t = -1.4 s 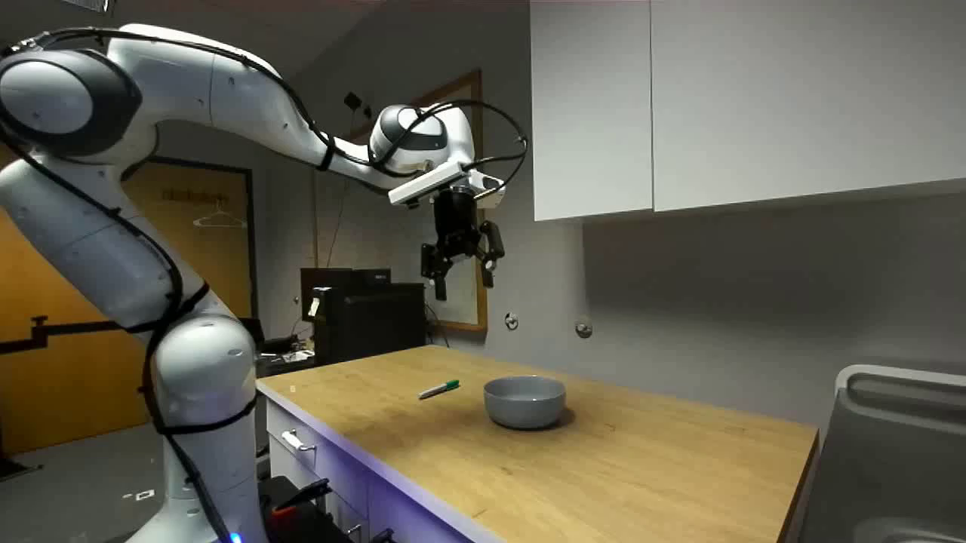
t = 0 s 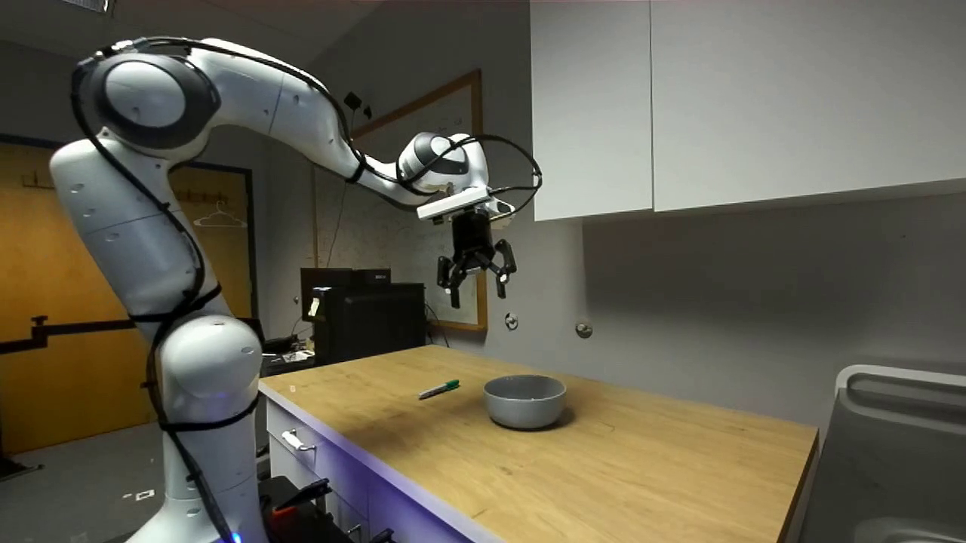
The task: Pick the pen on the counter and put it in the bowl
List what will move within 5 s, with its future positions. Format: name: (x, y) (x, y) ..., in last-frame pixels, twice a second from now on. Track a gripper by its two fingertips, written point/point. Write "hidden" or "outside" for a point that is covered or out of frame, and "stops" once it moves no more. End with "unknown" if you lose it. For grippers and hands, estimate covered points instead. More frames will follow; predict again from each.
gripper: (503, 295)/(460, 305) (506, 298)/(469, 304) (483, 309)/(451, 306) (459, 326)/(434, 316) (441, 342)/(419, 332) (439, 365)/(418, 353) (437, 378)/(419, 365) (435, 381)/(420, 370) (449, 385)/(428, 374) (450, 384)/(428, 375) (455, 391)/(432, 382)

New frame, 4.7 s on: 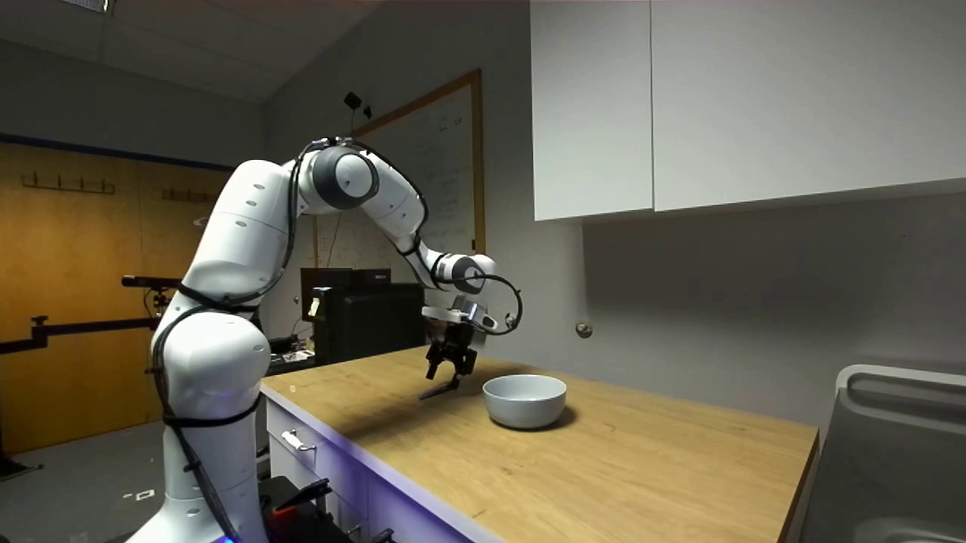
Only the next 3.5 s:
green-capped marker pen: (439, 389) (440, 389) (444, 392) (452, 376) (469, 353) (497, 338) (517, 353) hidden
gripper: (453, 386)/(431, 378) (454, 393)/(433, 385) (446, 393)/(438, 390) (447, 389)/(443, 387) (470, 351)/(466, 350) (500, 338)/(496, 337) (519, 358)/(515, 357) (522, 372)/(511, 367)

